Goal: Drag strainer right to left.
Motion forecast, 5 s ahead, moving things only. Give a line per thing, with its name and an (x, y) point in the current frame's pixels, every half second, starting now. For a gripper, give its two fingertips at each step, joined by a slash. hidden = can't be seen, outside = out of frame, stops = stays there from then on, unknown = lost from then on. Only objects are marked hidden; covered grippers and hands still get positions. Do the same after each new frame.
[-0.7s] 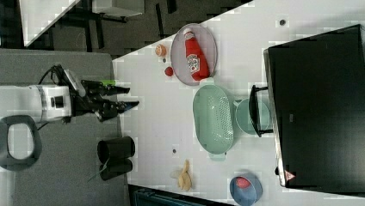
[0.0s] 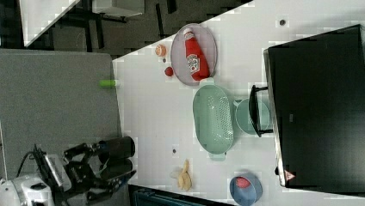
green oval strainer: (213, 119) (213, 119) (213, 119) (213, 119) (209, 118) (203, 118) (194, 119) (185, 122) (177, 124) (169, 124) (161, 125)
black robot gripper: (113, 145)/(136, 171) (181, 131)/(192, 155) (204, 119)/(211, 141) (209, 107)/(216, 129) (209, 107)/(213, 129) (203, 108)/(206, 130) (192, 110)/(195, 131) (185, 114)/(187, 134) (178, 116)/(179, 136) (170, 115)/(171, 134) (161, 114)/(162, 133)

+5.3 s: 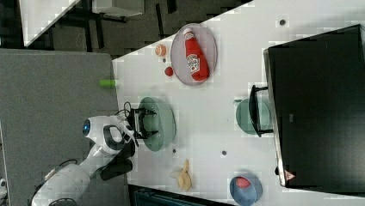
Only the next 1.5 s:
black robot gripper: (157, 113)/(158, 131) (154, 116)/(155, 134) (151, 119)/(152, 137) (149, 121)/(150, 139)

